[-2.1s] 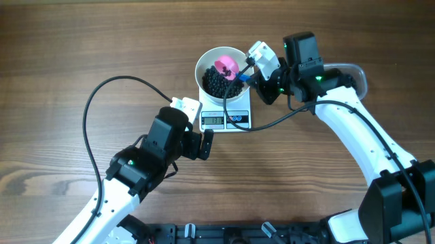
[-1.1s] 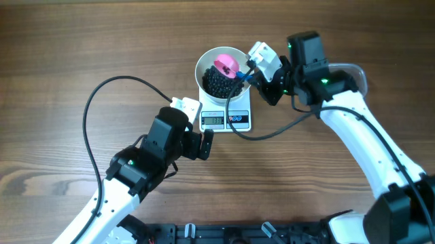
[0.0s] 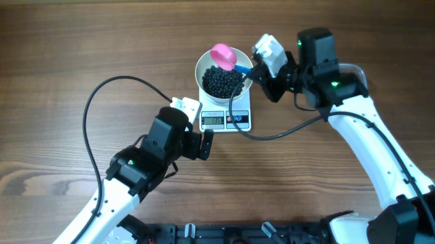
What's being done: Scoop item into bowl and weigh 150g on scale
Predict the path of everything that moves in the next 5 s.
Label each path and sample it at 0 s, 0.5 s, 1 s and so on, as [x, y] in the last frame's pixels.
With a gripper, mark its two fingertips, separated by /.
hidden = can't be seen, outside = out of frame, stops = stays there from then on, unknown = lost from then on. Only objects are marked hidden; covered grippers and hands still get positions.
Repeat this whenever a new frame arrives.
pink scoop with blue handle: [229, 60] [309, 35] [350, 60] [351, 78] [347, 86] [335, 87] [329, 87] [329, 87] [333, 87] [345, 78] [343, 65]
robot's right gripper: [251, 73]/[252, 72] [331, 57]/[333, 56] [360, 77]/[361, 77] [359, 90]/[361, 90] [355, 97]/[356, 97] [344, 99]/[345, 99] [337, 99]/[338, 99] [339, 98]/[340, 98] [344, 101]/[345, 101] [362, 96]/[363, 96] [363, 80]/[363, 81]

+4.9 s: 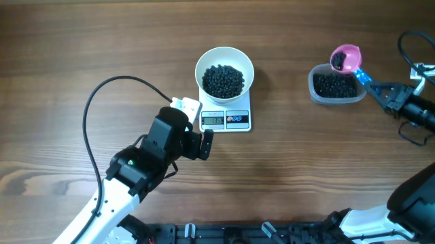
pink scoop with blue handle: [351, 64] [310, 66] [269, 67] [236, 67] [235, 65] stops
robot's right gripper: [366, 84]/[366, 84] [322, 75]/[321, 75] [264, 79]/[265, 78] [260, 75]/[261, 74] [254, 77]/[255, 76] [254, 76]/[255, 75] [252, 77]/[253, 76] [251, 75]/[252, 74] [251, 76]/[252, 75] [251, 76]/[252, 75] [254, 78]/[255, 76]

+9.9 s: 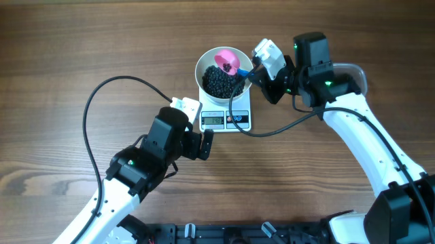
pink scoop with blue handle: [232, 66] [232, 66] [232, 65] [231, 64] [230, 66] [232, 66] [233, 65] [235, 64] [243, 62] [286, 54] [329, 46]
robot's right gripper: [252, 77]/[253, 76] [251, 79]/[252, 78] [250, 77]/[251, 75] [250, 76]/[251, 75] [251, 77]/[252, 76] [252, 77]/[253, 75] [252, 76]/[253, 75] [252, 76]/[253, 75] [252, 76]/[253, 75] [270, 58]/[271, 58] [341, 62]/[342, 63]

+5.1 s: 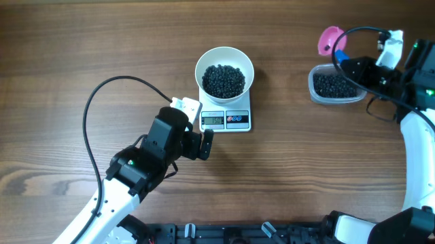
pink scoop with blue handle: [335, 46] [338, 63] [341, 81] [337, 82] [333, 92] stops
robot's right gripper: [343, 66]/[344, 66] [348, 86]/[350, 87] [349, 95]/[350, 96] [343, 91]/[344, 92] [331, 92]/[356, 106] [336, 85]/[365, 99] [347, 65]/[382, 72] [327, 73]/[361, 76] [326, 75]/[360, 79] [327, 73]/[361, 76] [313, 85]/[353, 76]

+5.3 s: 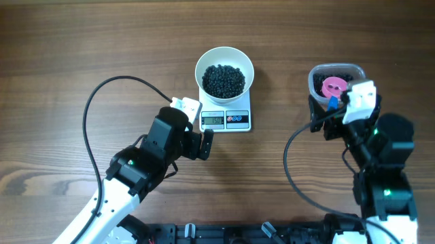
robot's right gripper: [311, 97]/[350, 87] [309, 115]/[349, 105] [309, 122]/[349, 114] [314, 122]/[356, 116] [315, 125]/[353, 122] stops

